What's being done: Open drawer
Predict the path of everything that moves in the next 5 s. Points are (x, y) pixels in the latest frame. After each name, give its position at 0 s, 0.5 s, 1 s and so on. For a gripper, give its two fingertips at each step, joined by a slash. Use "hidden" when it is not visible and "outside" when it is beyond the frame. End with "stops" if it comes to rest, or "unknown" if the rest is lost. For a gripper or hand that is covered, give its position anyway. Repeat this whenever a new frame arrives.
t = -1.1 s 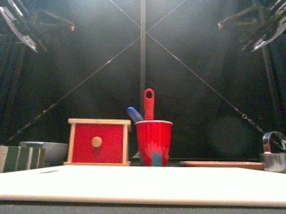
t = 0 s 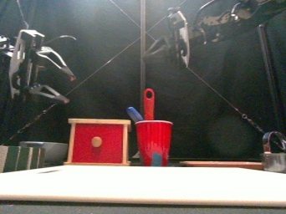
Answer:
red drawer with wooden knob: (98, 143) (98, 143) (98, 143) (98, 143) (98, 143) (98, 143) (96, 143) (93, 142) stops
robot's left gripper: (63, 97)/(69, 72) (70, 114)/(83, 93) (76, 125)/(93, 105) (79, 135)/(98, 117) (85, 139)/(104, 122) (86, 140)/(100, 129) (82, 140)/(97, 127) (77, 139)/(94, 125) (75, 138)/(92, 123) (72, 138)/(90, 122) (70, 139)/(93, 118)
robot's right gripper: (147, 56)/(147, 56) (116, 83)/(116, 83) (102, 111)/(102, 111) (106, 119)/(106, 119) stops

